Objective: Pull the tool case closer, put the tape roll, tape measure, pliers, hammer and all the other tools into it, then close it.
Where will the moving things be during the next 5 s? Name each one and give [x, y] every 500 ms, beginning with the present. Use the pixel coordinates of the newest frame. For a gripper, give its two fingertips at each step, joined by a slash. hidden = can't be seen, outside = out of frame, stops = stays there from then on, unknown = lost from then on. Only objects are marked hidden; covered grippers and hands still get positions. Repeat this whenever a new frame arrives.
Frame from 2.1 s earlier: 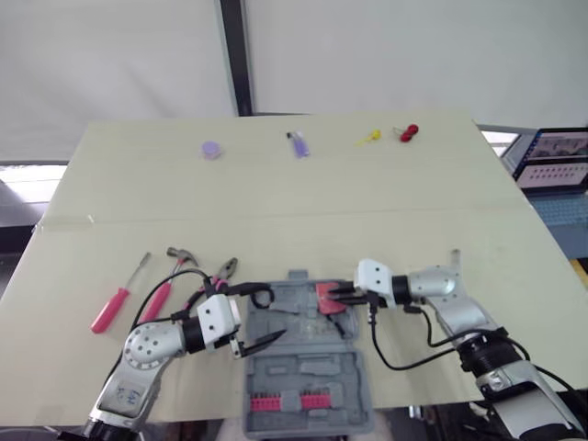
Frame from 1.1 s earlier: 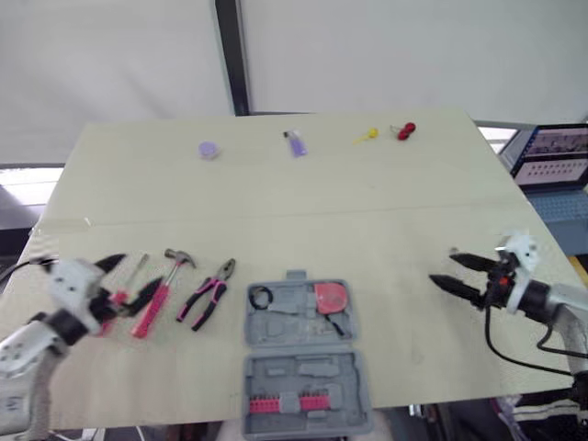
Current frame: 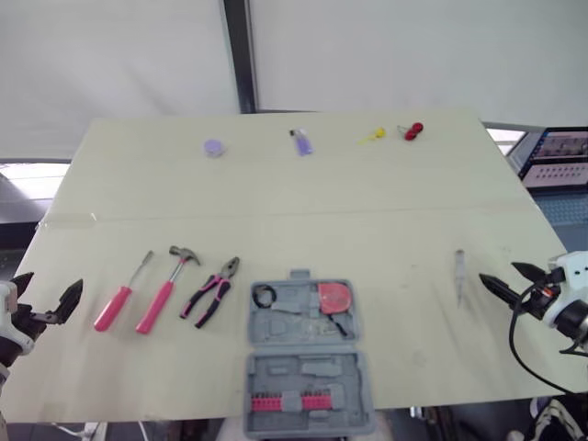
pink and black pliers: [212, 291] [212, 291] [213, 291] [217, 290] [220, 289] [219, 289] [223, 286] [225, 286] [227, 285] [228, 284] [239, 250]
clear tester screwdriver: [460, 276] [460, 276] [462, 276] [465, 278] [469, 279] [467, 277] [471, 281] stops
black tape roll: [265, 295] [265, 295] [266, 295] [268, 295] [271, 295] stops
pink tape measure: [334, 298] [334, 298] [335, 298] [338, 298] [340, 299] stops
left gripper: [34, 272]/[82, 279] [42, 270]/[89, 278] [45, 270]/[92, 278] [41, 273]/[88, 281] [38, 276]/[84, 285] [97, 273]/[136, 289] [202, 280]/[228, 301] [217, 283]/[241, 300] [226, 274]/[244, 293] [226, 275]/[240, 289] [241, 240]/[250, 262]
right gripper: [511, 263]/[479, 274] [509, 267]/[477, 278] [512, 269]/[480, 281] [522, 270]/[489, 281] [532, 270]/[498, 280] [488, 253]/[461, 270] [357, 224]/[351, 268] [341, 234]/[339, 283] [342, 231]/[341, 277] [343, 236]/[341, 283] [316, 204]/[319, 255]

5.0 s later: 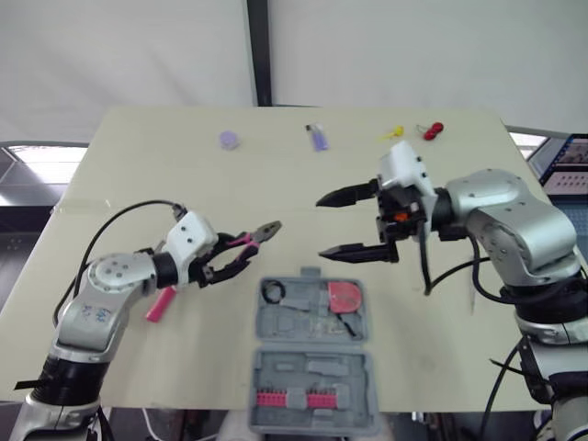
pink and black pliers: [239, 250] [270, 254] [289, 257] [293, 267] [302, 292] [303, 312] [299, 316] stops
left gripper: [241, 240]/[250, 262] [269, 243]/[276, 270] [286, 244]/[292, 276] [271, 259]/[277, 296] [228, 297]/[238, 346] [214, 321]/[231, 370] [214, 324]/[232, 373] [216, 324]/[234, 372] [218, 323]/[236, 371] [219, 322]/[238, 370] [222, 319]/[241, 367]
right gripper: [316, 204]/[319, 255] [310, 221]/[315, 266] [308, 236]/[311, 268] [313, 256]/[314, 271] [325, 282]/[327, 297] [325, 303]/[326, 318] [321, 306]/[322, 322] [320, 307]/[321, 322] [318, 308]/[319, 323] [317, 309]/[318, 324] [305, 309]/[305, 317]

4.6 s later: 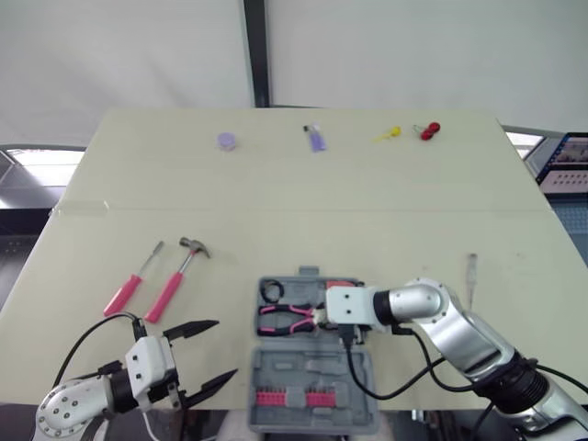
pink and black pliers: [296, 319] [296, 320] [295, 322] [294, 324] [294, 327] [295, 330] [295, 331] [295, 330] [296, 330] [297, 329] [300, 325]
left gripper: [220, 322]/[238, 369] [223, 318]/[241, 366] [225, 317]/[243, 364] [199, 308]/[221, 350] [155, 294]/[184, 327] [111, 280]/[146, 304] [121, 284]/[152, 302] [167, 302]/[185, 314] [213, 320]/[219, 326] [243, 344]/[244, 347] [259, 346]/[260, 350]
right gripper: [317, 310]/[318, 324] [302, 308]/[302, 316] [294, 308]/[294, 313] [321, 297]/[317, 306] [368, 279]/[358, 293] [416, 260]/[399, 281] [421, 268]/[406, 288] [399, 295]/[390, 307] [377, 321]/[375, 327] [365, 342]/[365, 346] [362, 346]/[362, 349]

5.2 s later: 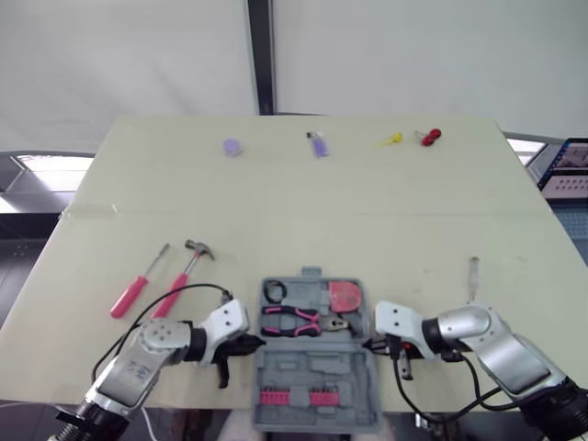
grey tool case: [316, 351] [313, 330] [305, 319] [308, 318] stops
pink and black pliers: [301, 322] [299, 304] [295, 292] stops
black tape roll: [275, 291] [272, 277] [273, 263] stops
pink tape measure: [345, 297] [340, 278] [339, 272] [338, 270] stops
left gripper: [265, 341]/[266, 345] [264, 322]/[265, 325] [258, 303]/[259, 307] [261, 307]/[261, 311] [262, 306]/[262, 310] [262, 306]/[262, 310] [261, 306]/[261, 310] [259, 306]/[259, 309] [259, 305]/[259, 309] [261, 306]/[261, 310] [254, 306]/[254, 310]
right gripper: [362, 344]/[362, 347] [357, 321]/[357, 324] [350, 315]/[350, 318] [352, 311]/[352, 314] [353, 308]/[353, 312] [353, 310]/[353, 312] [354, 310]/[354, 313] [354, 309]/[354, 313] [352, 308]/[352, 311] [352, 308]/[352, 311] [358, 305]/[358, 308]

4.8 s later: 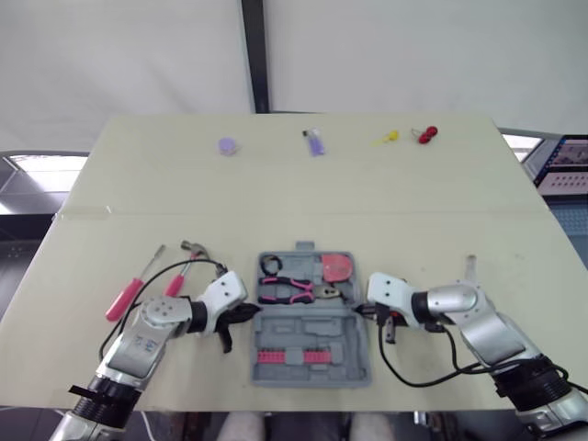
left gripper: [261, 307]/[261, 311] [244, 304]/[245, 308] [195, 299]/[204, 304] [42, 289]/[84, 299] [10, 299]/[56, 303] [97, 270]/[134, 283] [243, 253]/[263, 287] [347, 256]/[353, 305] [371, 252]/[380, 300] [373, 249]/[383, 296] [370, 247]/[380, 294]
right gripper: [352, 308]/[352, 311] [367, 300]/[367, 303] [409, 288]/[403, 293] [536, 269]/[506, 278] [544, 265]/[510, 272] [488, 243]/[458, 257] [472, 260]/[442, 267] [480, 282]/[450, 277] [480, 285]/[449, 278] [475, 287]/[459, 284] [471, 285]/[463, 285]

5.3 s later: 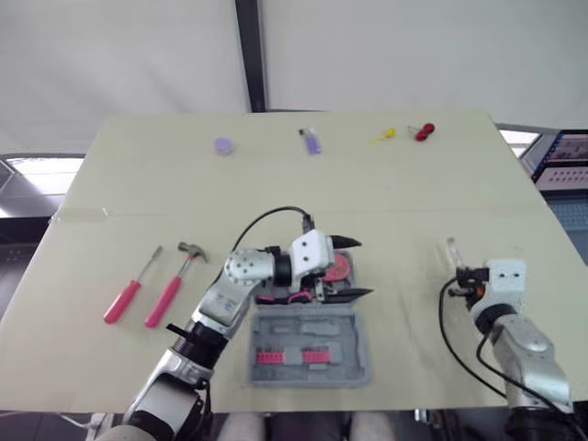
clear tester screwdriver: [460, 263] [362, 272] [291, 311] [288, 313] [285, 315] [285, 319] [282, 322] [281, 322] [280, 320] [279, 314] [279, 314]
left gripper: [362, 243]/[374, 290] [258, 264]/[275, 310] [214, 322]/[244, 367] [209, 322]/[243, 361] [205, 321]/[241, 356] [205, 318]/[241, 353] [205, 316]/[241, 351] [206, 317]/[242, 351] stops
right gripper: [467, 275]/[460, 277] [371, 271]/[369, 279] [300, 309]/[300, 313] [298, 309]/[298, 314] [298, 311]/[298, 316] [297, 315]/[297, 321] [295, 317]/[295, 324] [294, 317]/[294, 325] [296, 314]/[296, 329] [304, 310]/[304, 338] [291, 309]/[292, 320]

